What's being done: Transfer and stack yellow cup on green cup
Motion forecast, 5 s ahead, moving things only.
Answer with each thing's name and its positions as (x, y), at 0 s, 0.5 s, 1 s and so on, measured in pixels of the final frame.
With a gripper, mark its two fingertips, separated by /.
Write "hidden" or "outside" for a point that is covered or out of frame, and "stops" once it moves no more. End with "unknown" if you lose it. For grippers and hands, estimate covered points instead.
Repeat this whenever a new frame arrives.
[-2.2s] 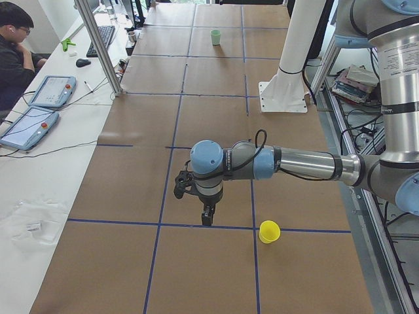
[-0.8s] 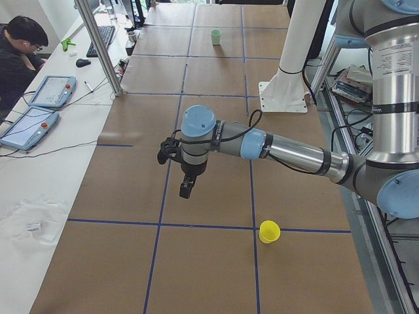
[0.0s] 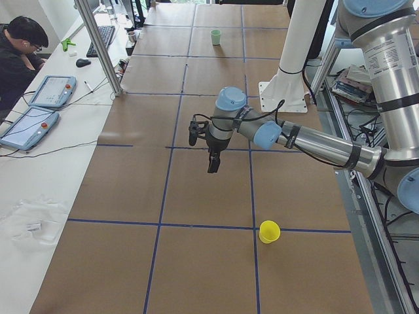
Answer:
robot's left gripper: (209, 173)/(210, 154) (216, 178)/(212, 162) (226, 191)/(216, 177) (237, 201)/(221, 189) (260, 202)/(240, 195) (279, 203)/(257, 200) (280, 219)/(258, 216) (279, 231)/(258, 228) (279, 239)/(257, 236) (276, 245)/(260, 243) (271, 247)/(254, 244)

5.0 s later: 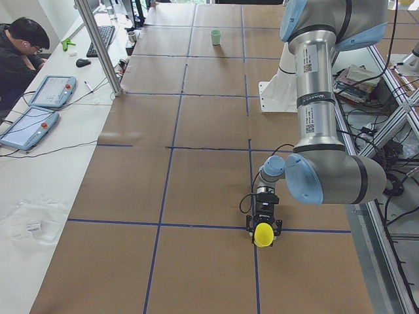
yellow cup: (263, 235) (240, 235) (216, 234) (185, 208) (151, 169) (143, 134) (147, 102) (152, 69) (161, 66) (169, 64) (173, 64)
robot's left gripper: (271, 247)/(254, 244) (245, 250)/(228, 246) (221, 250)/(204, 243) (187, 239)/(171, 230) (150, 195)/(141, 184) (129, 136)/(127, 126) (138, 90)/(140, 82) (148, 76)/(151, 69) (159, 69)/(161, 63) (166, 69)/(168, 62) (168, 70)/(170, 64)
robot's right gripper: (220, 8)/(218, 3) (220, 8)/(218, 4) (220, 8)/(219, 4) (220, 8)/(219, 4) (220, 8)/(218, 4) (220, 8)/(218, 4) (219, 8)/(217, 3) (210, 10)/(208, 6) (195, 18)/(195, 13) (187, 21)/(188, 17) (179, 32)/(182, 27)

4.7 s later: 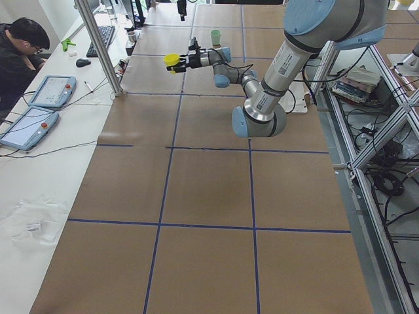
robot's right gripper: (184, 23)/(186, 19) (175, 35)/(179, 29) (171, 48)/(174, 41) (175, 56)/(177, 48) (174, 58)/(175, 52) (174, 61)/(174, 56) (175, 62)/(175, 58) (175, 61)/(175, 59) (175, 61)/(175, 59) (175, 59)/(175, 59) (166, 47)/(166, 47)

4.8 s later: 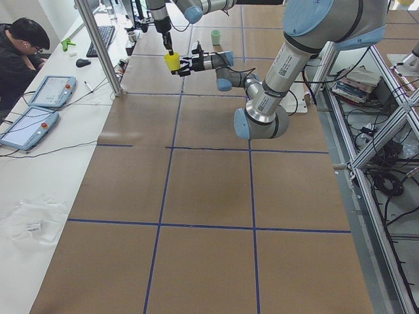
yellow cup: (172, 61) (168, 49) (165, 37) (169, 27) (187, 24) (206, 20) (213, 24) (214, 25) (214, 27) (215, 31) (215, 34)
robot's left gripper: (171, 74)/(174, 65) (172, 76)/(175, 68) (171, 80)/(174, 72) (156, 75)/(162, 69) (148, 78)/(156, 72) (151, 97)/(160, 89) (157, 104)/(166, 95) stops
robot's right gripper: (171, 54)/(171, 54) (157, 31)/(157, 31) (155, 24)/(155, 24) (169, 23)/(169, 23) (188, 18)/(188, 18) (205, 17)/(205, 17) (212, 21)/(212, 21) (213, 23)/(212, 23) stops

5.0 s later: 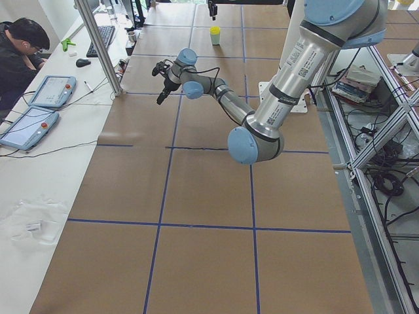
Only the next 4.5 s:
robot's left gripper: (159, 104)/(167, 95) (159, 107)/(167, 97) (151, 115)/(162, 105) (140, 147)/(157, 137) (154, 202)/(165, 183) (188, 222)/(194, 200) (195, 230)/(200, 206) (196, 230)/(201, 207) (198, 231)/(203, 207) (199, 232)/(204, 208)
robot's right gripper: (214, 24)/(211, 21) (215, 21)/(211, 15) (221, 10)/(218, 4) (223, 8)/(221, 3) stops

